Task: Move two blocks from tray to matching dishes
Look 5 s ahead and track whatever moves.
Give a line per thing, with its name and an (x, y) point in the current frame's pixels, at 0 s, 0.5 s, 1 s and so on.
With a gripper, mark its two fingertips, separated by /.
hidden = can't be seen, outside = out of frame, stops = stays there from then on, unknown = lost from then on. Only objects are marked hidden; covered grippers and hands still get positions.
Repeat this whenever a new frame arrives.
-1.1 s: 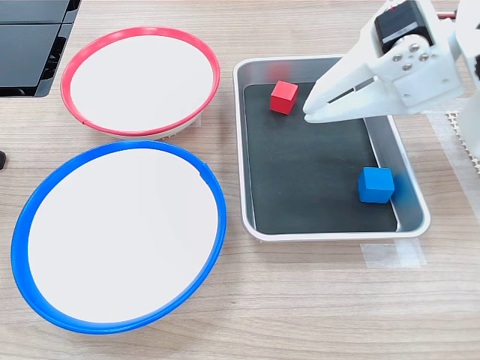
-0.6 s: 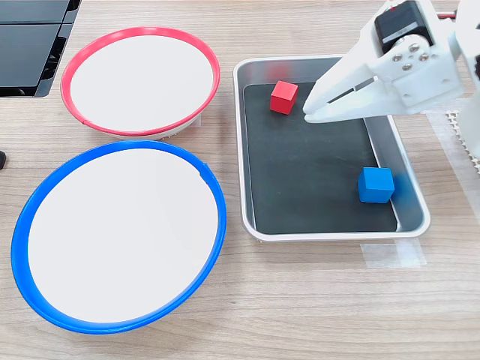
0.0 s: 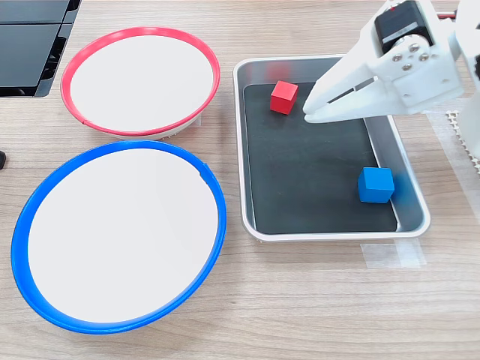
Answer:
red cube: (283, 97) (283, 97) (283, 97) (283, 97) (247, 75) (163, 69) (141, 100) stops
blue cube: (376, 184) (376, 184) (376, 184) (376, 184) (376, 184) (376, 184) (376, 184) (375, 184) (306, 180) (172, 205) (124, 247)
white robot gripper: (305, 119)/(304, 111) (311, 128)/(309, 119) (306, 121)/(291, 111) (301, 114)/(273, 104) (259, 90)/(230, 81) (196, 66)/(165, 58) (262, 117)/(246, 100) (367, 189)/(370, 156) (300, 197)/(307, 168) (145, 210)/(177, 179) (161, 179)/(191, 151)

